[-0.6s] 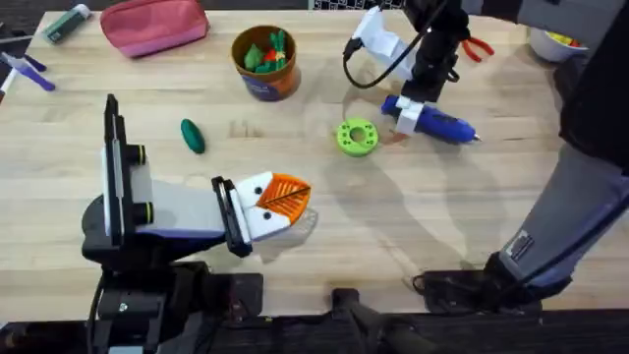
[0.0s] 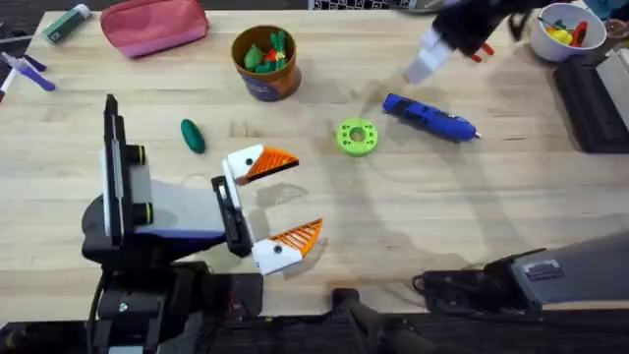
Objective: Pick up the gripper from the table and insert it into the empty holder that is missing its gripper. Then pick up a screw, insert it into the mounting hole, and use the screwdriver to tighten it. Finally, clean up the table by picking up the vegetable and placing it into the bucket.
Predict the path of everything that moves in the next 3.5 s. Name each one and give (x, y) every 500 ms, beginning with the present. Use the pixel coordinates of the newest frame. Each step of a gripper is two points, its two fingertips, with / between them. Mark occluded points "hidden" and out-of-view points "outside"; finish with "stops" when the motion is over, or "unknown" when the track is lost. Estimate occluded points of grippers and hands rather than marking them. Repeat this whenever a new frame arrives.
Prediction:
dark green toy cucumber: (193, 136) (193, 136) (193, 136) (193, 136) (193, 136) (193, 136) (217, 95) (241, 55)
left gripper: (299, 161)/(322, 219) (278, 135)/(293, 179) (258, 108)/(263, 139) (237, 82)/(234, 99) (223, 106)/(200, 123) (209, 131)/(166, 148) (233, 92)/(198, 102) (257, 54)/(230, 57)
right gripper: (406, 81)/(418, 69) (409, 104)/(419, 98) (411, 128)/(420, 127) (414, 151)/(421, 155) stops

